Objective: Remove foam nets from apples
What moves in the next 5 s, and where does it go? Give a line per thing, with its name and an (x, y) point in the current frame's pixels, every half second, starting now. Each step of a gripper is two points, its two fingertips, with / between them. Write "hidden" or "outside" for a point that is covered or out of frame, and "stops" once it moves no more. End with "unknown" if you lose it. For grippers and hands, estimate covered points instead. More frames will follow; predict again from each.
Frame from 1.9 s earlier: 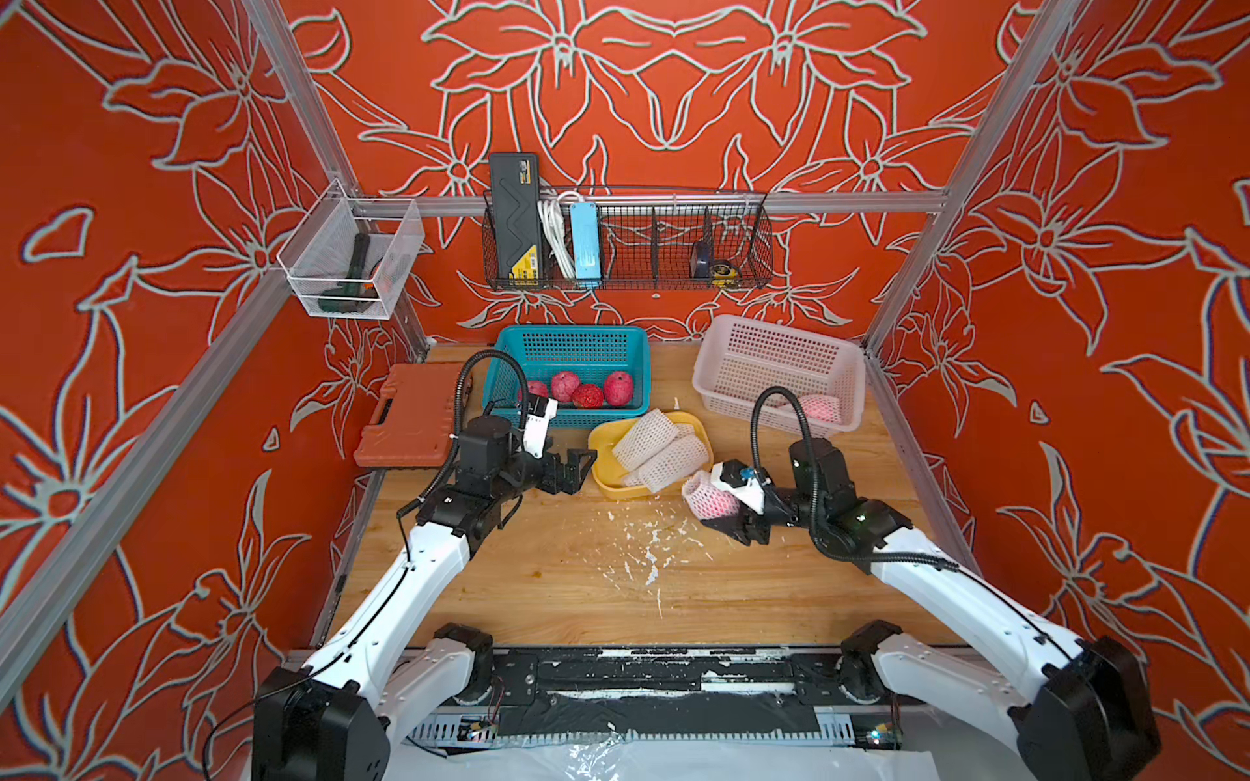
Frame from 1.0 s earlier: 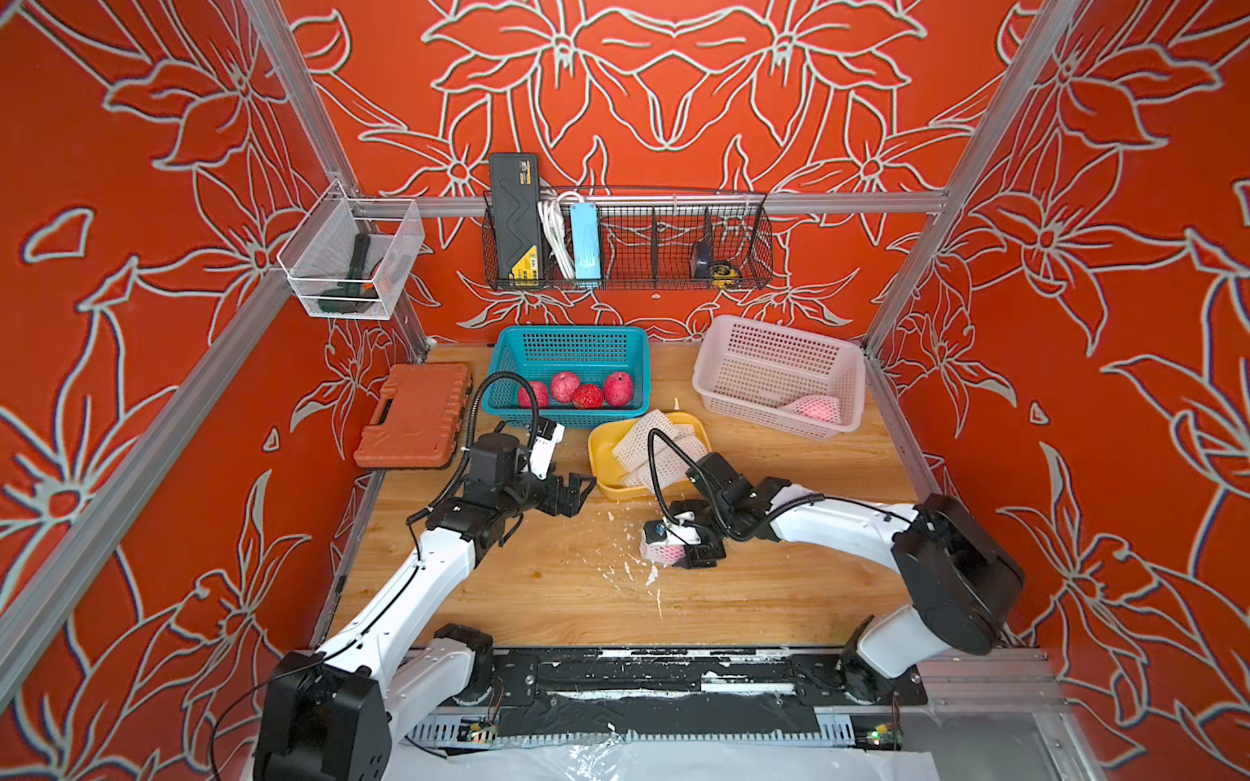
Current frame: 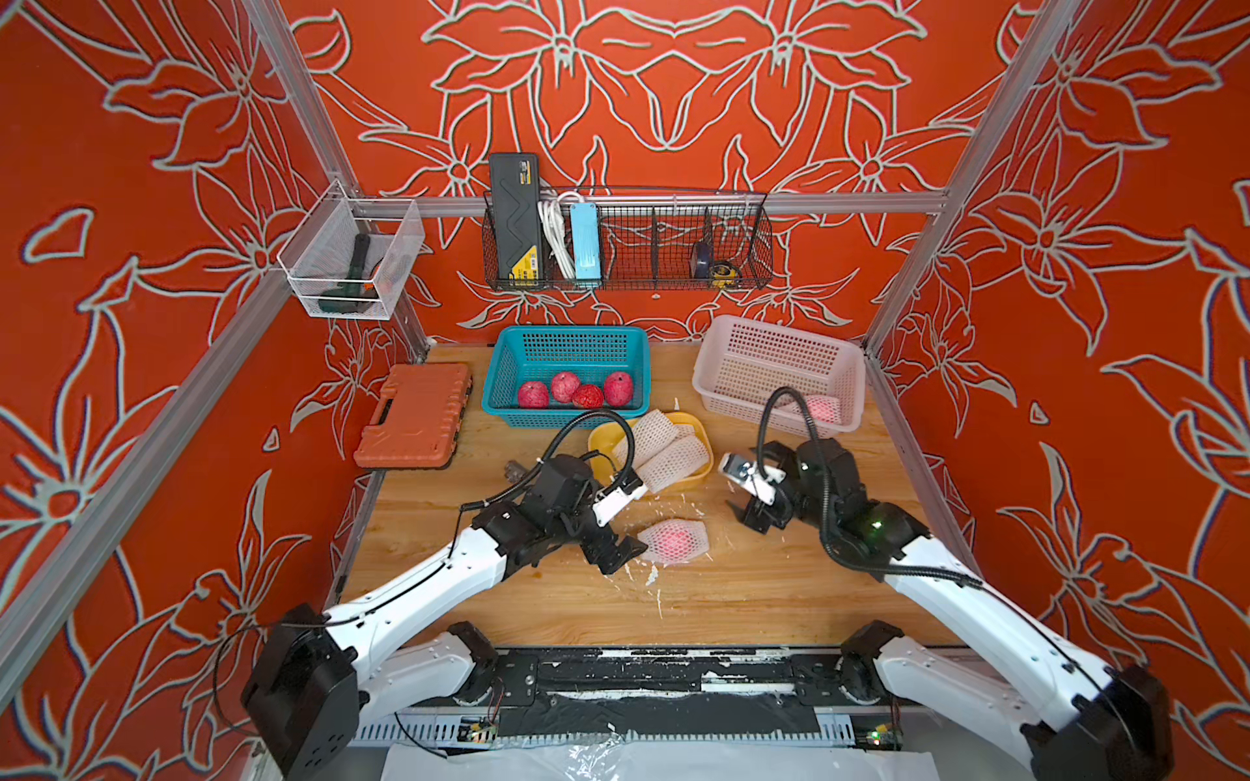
red apple: (676, 541) (648, 541) stops
white foam net: (674, 541) (648, 538) stops
left gripper: (627, 564)/(646, 543) (629, 550)/(651, 527) (627, 545)/(650, 523) (624, 544)/(648, 522) (624, 546)/(644, 527) (625, 551)/(641, 537) (625, 542)/(637, 530) (625, 540)/(637, 528) (627, 537)/(640, 526) stops
right gripper: (728, 504)/(742, 488) (667, 518)/(679, 508) (654, 521)/(666, 512) (654, 521)/(666, 512) (654, 522)/(666, 512) (654, 523)/(666, 512) (656, 530)/(661, 508) (656, 532)/(659, 508) (654, 525)/(661, 508) stops

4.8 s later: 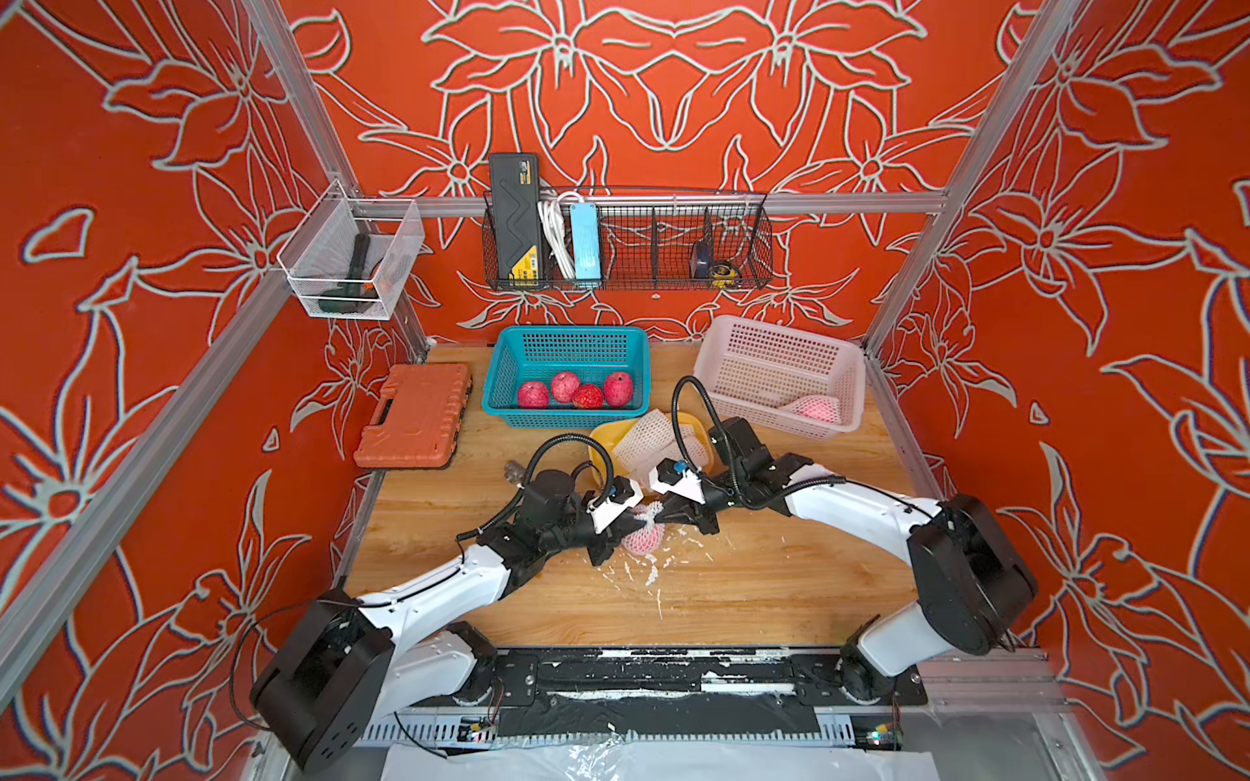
red apple: (643, 535) (644, 538) (648, 537) (648, 534) (651, 534) (656, 540) (655, 546) (657, 543) stops
right gripper: (652, 519)/(664, 510) (654, 523)/(664, 511) (656, 523)/(666, 512) (656, 523)/(666, 512) (658, 521)/(668, 509) (661, 522)/(670, 508) (668, 543)/(674, 514) (669, 544)/(676, 515) (669, 543)/(677, 515) (666, 536)/(676, 514) (664, 529)/(676, 514)

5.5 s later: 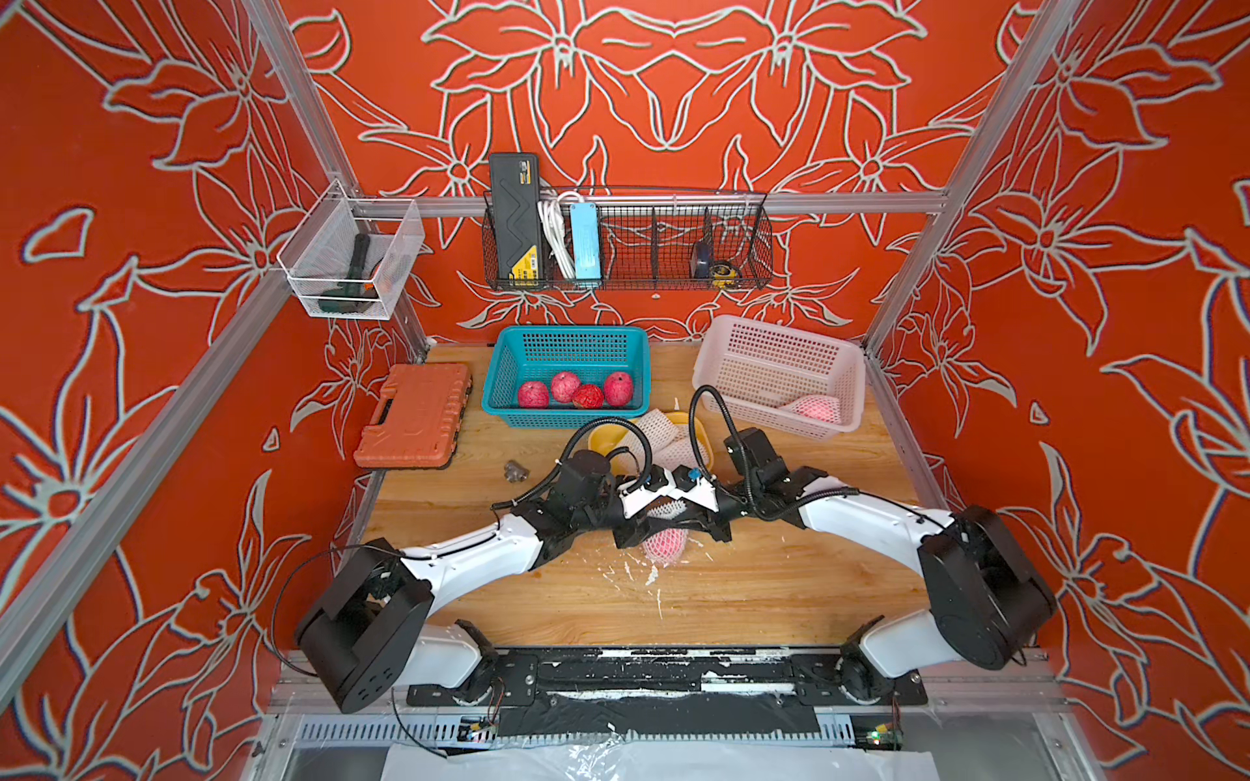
red apple: (666, 545) (664, 545) (664, 545) (666, 545) (667, 536) (668, 531) (668, 529) (672, 525) (680, 515) stops
white foam net: (666, 533) (664, 533) (664, 533) (664, 533) (665, 525) (666, 518) (666, 515) (669, 512) (677, 501) (684, 492) (684, 487)
right gripper: (662, 523)/(674, 512) (662, 523)/(674, 511) (664, 521)/(676, 510) (664, 521)/(676, 510) (664, 513)/(676, 501) (664, 506)/(676, 494) (665, 503)/(677, 491) (668, 498)/(680, 487) (673, 489)/(685, 479) (683, 481)/(695, 471) (684, 477)/(696, 467)

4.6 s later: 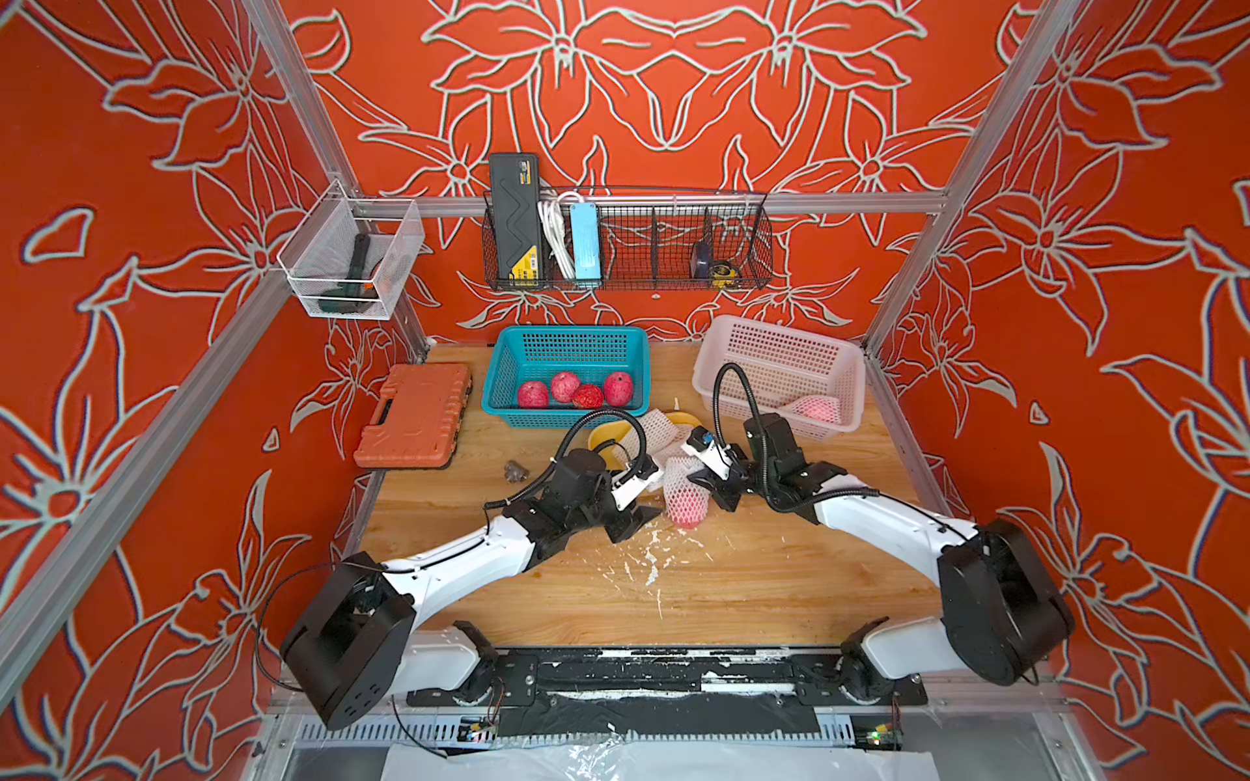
white foam net: (685, 490) (684, 486) (689, 488) (692, 454) (665, 442) (635, 447) (625, 445) (615, 444) stops
left gripper: (644, 523)/(662, 508) (637, 515)/(656, 500) (623, 506)/(644, 486) (589, 483)/(608, 456) (569, 478)/(586, 444) (563, 477)/(581, 440) (565, 480)/(583, 445) (567, 483)/(585, 450) (591, 507)/(610, 480) (648, 562)/(670, 547) (680, 546)/(681, 524)
right gripper: (685, 478)/(697, 469) (684, 476)/(695, 467) (689, 480)/(701, 471) (691, 445)/(703, 435) (661, 431)/(672, 421) (629, 438)/(641, 426) (622, 440)/(635, 425) (614, 442)/(629, 424) (645, 431)/(661, 416) (732, 400)/(750, 398) (738, 410)/(755, 407)

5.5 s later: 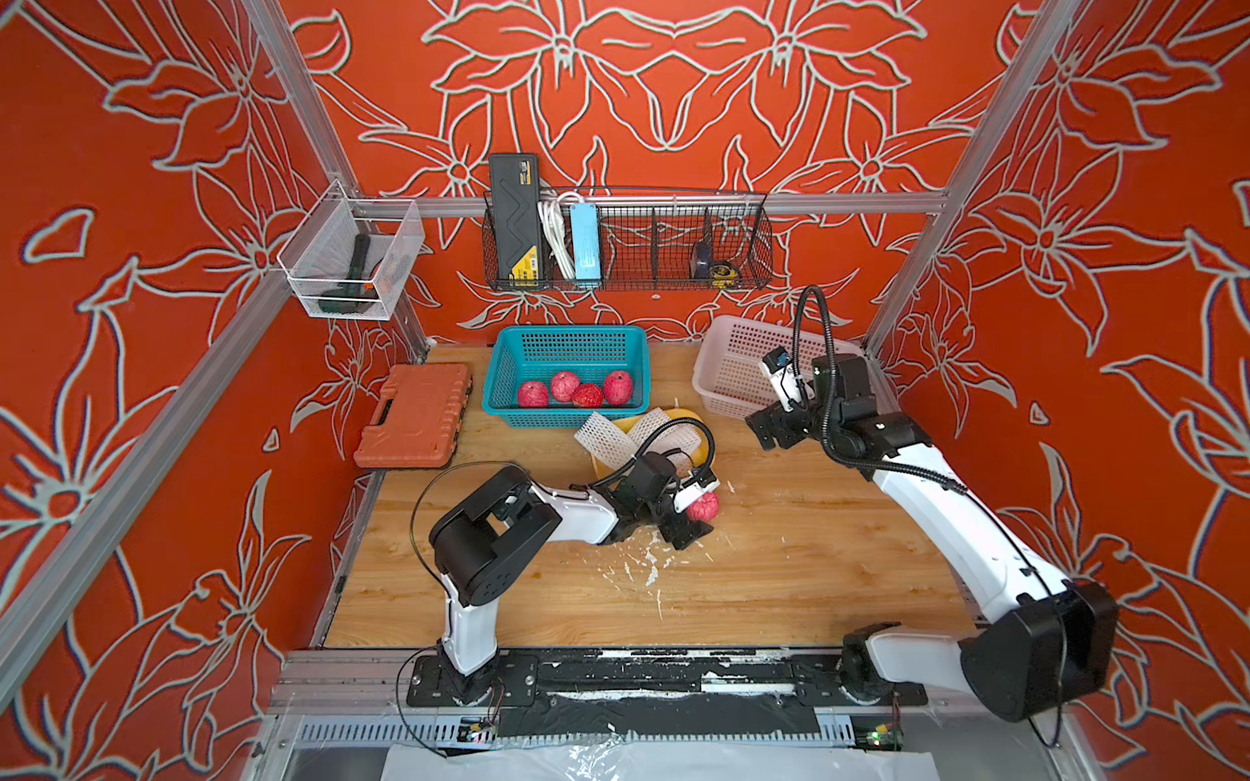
red apple: (701, 506) (703, 506) (702, 471) (615, 405) hidden hidden hidden hidden hidden hidden hidden
left gripper: (711, 529)/(691, 502) (716, 524)/(694, 499) (720, 485)/(694, 466) (635, 414)/(633, 391) (584, 393)/(595, 368) (570, 408)/(580, 383) (568, 406)/(578, 379) (572, 406)/(582, 379) (579, 410)/(589, 381) (592, 416)/(603, 387) (598, 420)/(609, 390)
right gripper: (744, 420)/(760, 416) (744, 418)/(760, 414) (757, 412)/(771, 412) (749, 414)/(764, 412) (740, 411)/(756, 409) (736, 402)/(752, 404) (769, 375)/(779, 400) (791, 377)/(801, 404) (786, 385)/(796, 411) (795, 381)/(803, 408) (793, 363)/(801, 389)

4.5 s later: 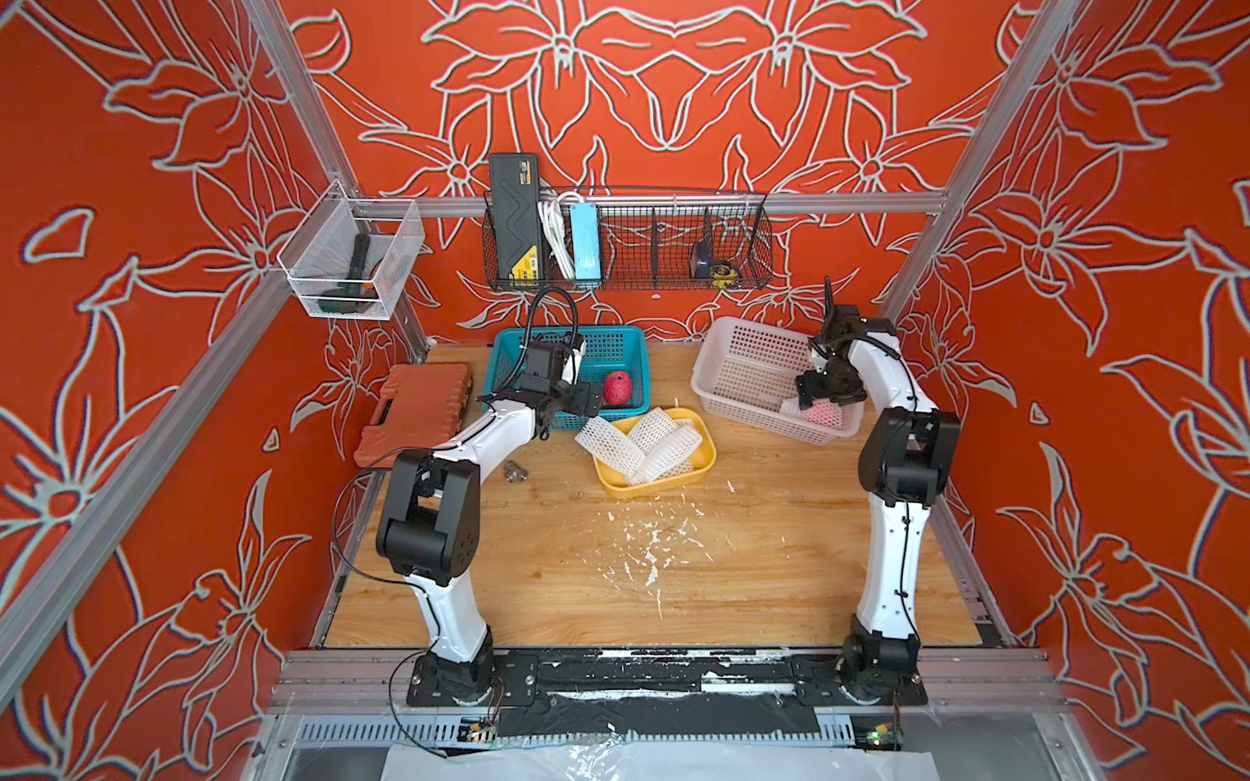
apple wrapped in foam net: (812, 412) (809, 404) (809, 406) (809, 407) (809, 408) (805, 397) (780, 382) (735, 406) (699, 458) (669, 503) (668, 512)
left gripper: (592, 416)/(603, 387) (598, 420)/(609, 390) (602, 422)/(613, 392) (602, 422)/(614, 392) (603, 423)/(615, 392) (603, 422)/(614, 391) (597, 427)/(609, 396) (589, 444)/(603, 412) (586, 461)/(601, 427) (585, 475)/(601, 440) (588, 478)/(603, 443)
right gripper: (795, 381)/(803, 408) (793, 363)/(801, 389) (789, 396)/(809, 416) (786, 402)/(808, 419) (783, 408)/(807, 422) (780, 400)/(805, 414) (761, 390)/(786, 396) (719, 423)/(747, 410) (684, 476)/(711, 458) (656, 520)/(681, 498) (654, 527)/(680, 506)

